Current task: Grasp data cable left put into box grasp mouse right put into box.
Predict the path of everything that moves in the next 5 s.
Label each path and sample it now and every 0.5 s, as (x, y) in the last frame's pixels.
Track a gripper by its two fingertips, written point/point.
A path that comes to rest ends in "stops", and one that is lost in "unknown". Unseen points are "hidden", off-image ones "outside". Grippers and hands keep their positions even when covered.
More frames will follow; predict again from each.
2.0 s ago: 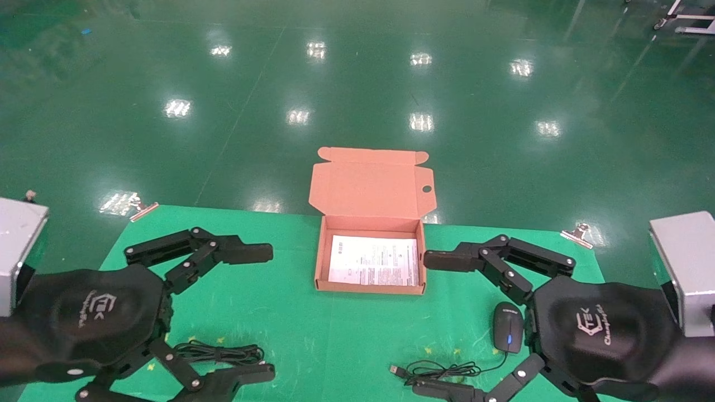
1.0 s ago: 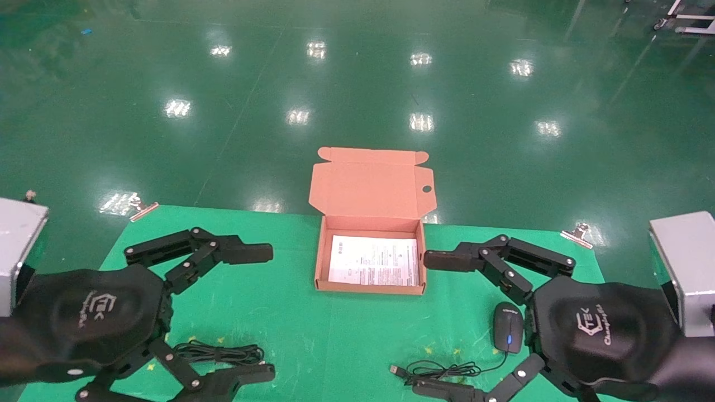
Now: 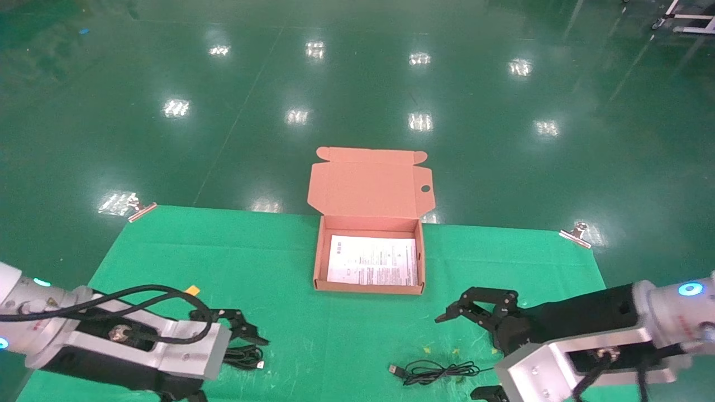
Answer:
black wired mouse: hidden (508, 328) (508, 328) (508, 328) (508, 328) (508, 328) (508, 328) (508, 328) (508, 326) (491, 291) (428, 190)
bundled black data cable: (218, 354) (218, 354) (218, 354) (218, 354) (218, 354) (218, 354) (218, 354) (219, 352) (217, 334) (211, 260) (241, 165)
robot's left gripper: outside/(266, 353) outside/(231, 347) (206, 393)/(220, 343) (205, 379)/(212, 333) (204, 375)/(208, 331) (203, 375)/(207, 332) (206, 370)/(209, 336) (208, 362)/(210, 345) (206, 351)/(206, 345) (200, 261)/(200, 257) (229, 167)/(228, 163)
robot's right gripper: (470, 394)/(442, 334) (473, 386)/(444, 338) (464, 392)/(439, 347) (459, 394)/(438, 349) (460, 390)/(442, 347) (463, 387)/(445, 345) (460, 384)/(445, 349) (454, 375)/(446, 358) (452, 364)/(450, 359) (475, 268)/(475, 264) (421, 130)/(422, 126)

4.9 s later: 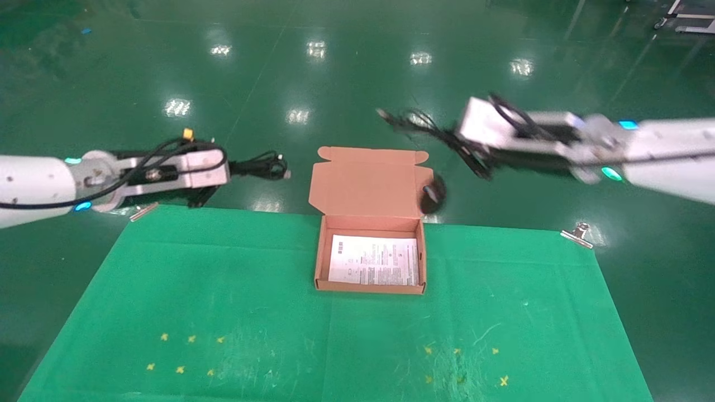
black wired mouse: (432, 193) (408, 177) (385, 162) (357, 199) (343, 236) (343, 259) (345, 263) (351, 269) stops
bundled black data cable: (240, 168) (242, 154) (244, 141) (221, 167) (214, 174) (214, 174) (223, 180) (274, 206) (338, 223) (362, 234) (363, 240)
robot's left gripper: (224, 181)/(224, 177) (237, 134)/(237, 130) (232, 142)/(231, 138) (205, 179)/(205, 175) (198, 183)/(197, 179) (198, 184)/(197, 180) (204, 187)/(203, 182) (263, 210)/(263, 207) (325, 223)/(326, 219) (351, 234)/(351, 231) (353, 238)/(353, 234)
robot's right gripper: (439, 153)/(440, 149) (368, 73)/(369, 69) (353, 84)/(354, 79) (343, 143)/(344, 140) (328, 184)/(329, 180) (351, 219)/(352, 216) (359, 229)/(361, 225) (387, 219)/(393, 207) (444, 215)/(458, 188) (465, 215)/(485, 177) (467, 216)/(487, 176)

